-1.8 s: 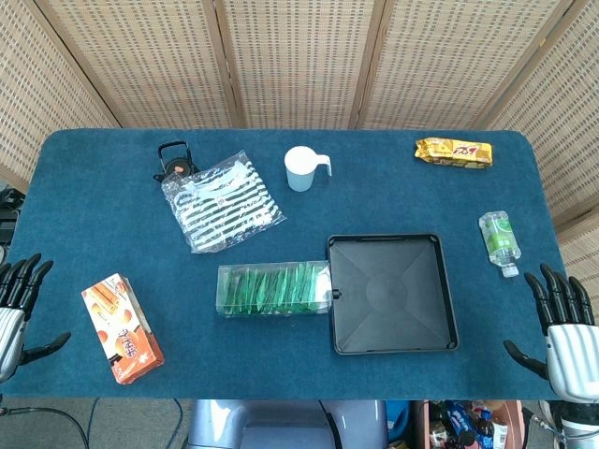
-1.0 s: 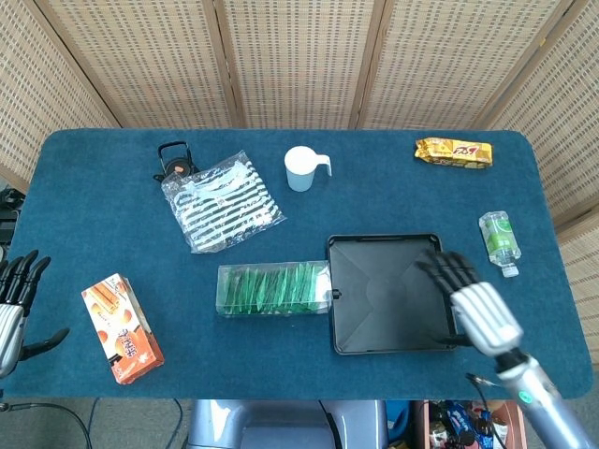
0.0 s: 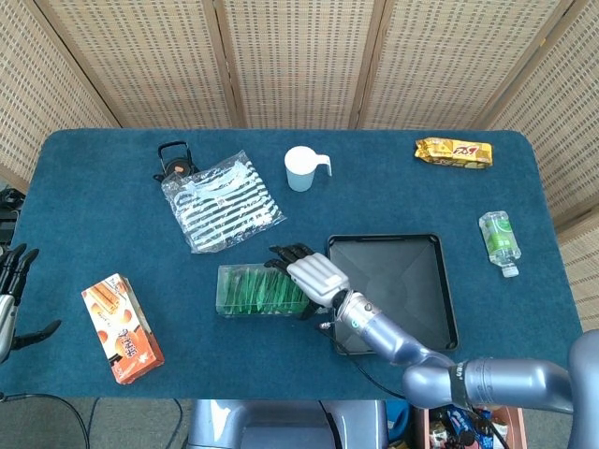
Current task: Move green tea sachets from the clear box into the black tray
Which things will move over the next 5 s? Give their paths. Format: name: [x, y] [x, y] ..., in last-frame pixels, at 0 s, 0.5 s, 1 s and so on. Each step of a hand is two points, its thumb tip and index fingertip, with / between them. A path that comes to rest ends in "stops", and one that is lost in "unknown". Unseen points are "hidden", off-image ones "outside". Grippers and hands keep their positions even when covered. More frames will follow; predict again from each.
clear plastic box lid: [274, 284] [273, 283] [270, 262] [269, 250] [269, 247] [269, 249] [271, 245] stops
left robot hand: [61, 321]/[38, 250] [60, 320]/[36, 249] [57, 319]/[31, 248] [53, 318]/[27, 246] stops
right robot hand: [300, 318]/[265, 265] [288, 306]/[268, 270] [289, 273]/[272, 240] [292, 256]/[279, 227] [295, 255]/[284, 230] [298, 258]/[287, 235] [299, 261]/[276, 206] [290, 272]/[261, 233] [275, 282]/[248, 256] [261, 291]/[239, 272] [261, 293]/[242, 276]

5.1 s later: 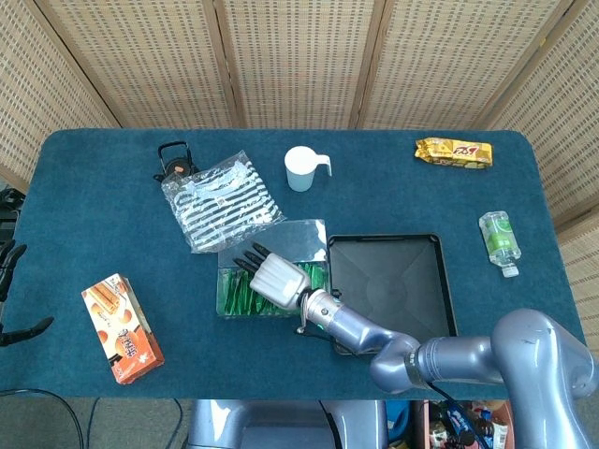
green tea sachet: [265, 291] [265, 291] [265, 291] [265, 291] [265, 291] [264, 292] [263, 293] [263, 293] [264, 291] hidden [328, 271]
green tea sachet: [270, 291] [270, 291] [270, 291] [270, 291] [269, 291] [269, 292] [268, 293] [268, 293] [268, 291] hidden [332, 273]
right robot hand: [261, 294]/[243, 277] [263, 294]/[247, 275] [262, 294]/[245, 275] [262, 292]/[248, 274] [262, 291]/[249, 273] [263, 292]/[250, 275] [262, 292]/[250, 277] [262, 293]/[250, 278] [263, 291]/[252, 277] [277, 279]/[265, 266] [324, 267]/[310, 250]

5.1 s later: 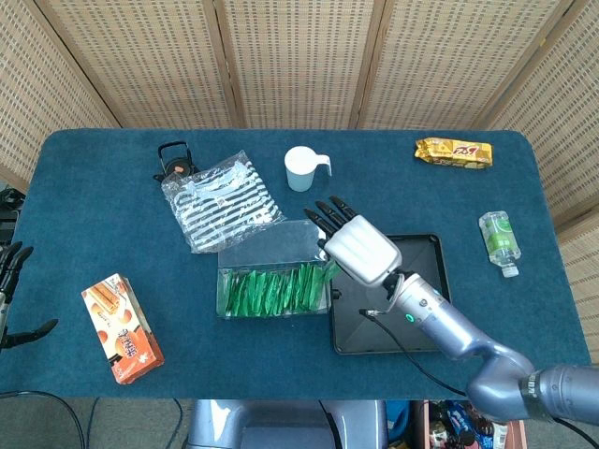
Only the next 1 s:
green tea sachet: [328, 271] [367, 286] [376, 303]
green tea sachet: [332, 273] [377, 288] [402, 304]
right robot hand: [335, 265]/[321, 246] [383, 280]/[370, 260] [409, 291]/[381, 240]

